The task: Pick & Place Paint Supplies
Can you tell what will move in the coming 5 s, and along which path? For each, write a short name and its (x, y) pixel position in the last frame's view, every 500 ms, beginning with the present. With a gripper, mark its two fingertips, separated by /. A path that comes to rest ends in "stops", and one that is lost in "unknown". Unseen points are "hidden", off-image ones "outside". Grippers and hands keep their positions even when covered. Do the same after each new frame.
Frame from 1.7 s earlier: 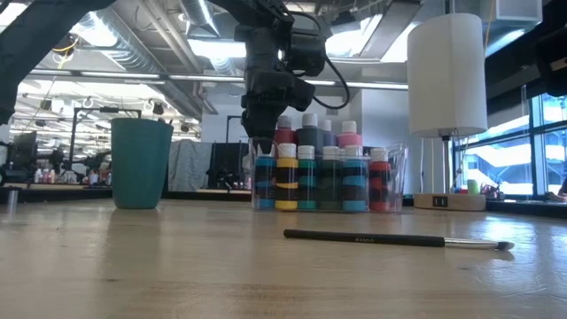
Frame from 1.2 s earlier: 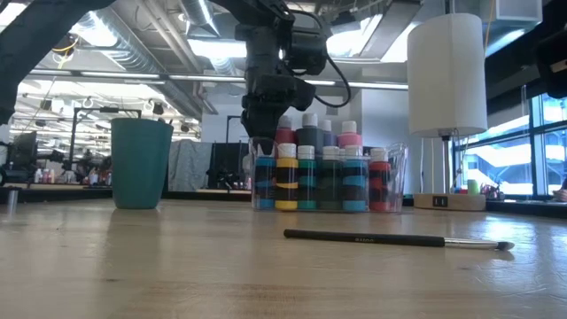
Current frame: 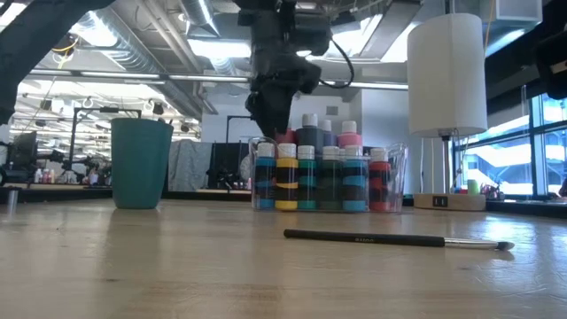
robot's left gripper: (271, 142)/(281, 134) (256, 108)/(265, 94) (243, 80)/(242, 62) (228, 52)/(204, 25) (213, 14)/outside outside outside outside outside outside outside
robot's right gripper: outside outside outside outside outside outside outside outside outside (548, 59)/(483, 95) (539, 199)/(485, 206)

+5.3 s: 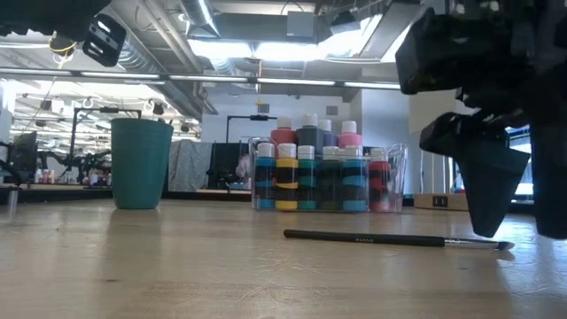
black paintbrush: (399, 239) (399, 239) (399, 239) (399, 239) (399, 239) (396, 239) (390, 237) (388, 236) (395, 235) (393, 212) (358, 132)
robot's left gripper: outside outside outside outside outside outside outside outside outside (148, 9)/outside outside
robot's right gripper: (544, 223)/(480, 225) (534, 236)/(478, 232) (506, 237)/(461, 232) (504, 265)/(458, 249) (510, 267)/(464, 249) (511, 266)/(473, 251) (514, 265)/(490, 256) (514, 263)/(507, 261) (509, 256)/(509, 256) (506, 222)/(506, 222) (461, 177)/(461, 177)

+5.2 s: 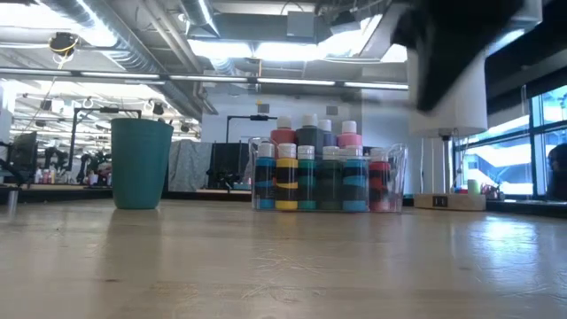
black paintbrush: (344, 100) (312, 19) hidden hidden hidden hidden hidden hidden hidden hidden hidden
robot's left gripper: outside outside outside outside outside outside outside outside/(250, 1) outside outside outside
robot's right gripper: (426, 109)/(426, 109) (384, 27)/(384, 28) outside outside outside outside stops

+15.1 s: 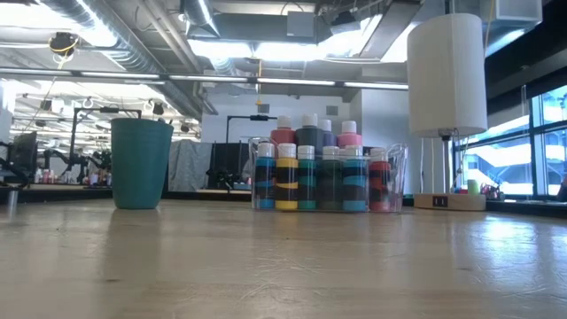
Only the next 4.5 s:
black paintbrush: (182, 3) (149, 55) (141, 91) (141, 116) (138, 132) (137, 158) stops
robot's left gripper: outside (155, 20)/(155, 20) (146, 62)/(147, 62) (151, 78)/(152, 77) (149, 94)/(151, 92) (147, 95)/(153, 86) (155, 77)/(154, 70) (162, 82)/(162, 82) (160, 104)/(160, 104) (156, 104)/(156, 104)

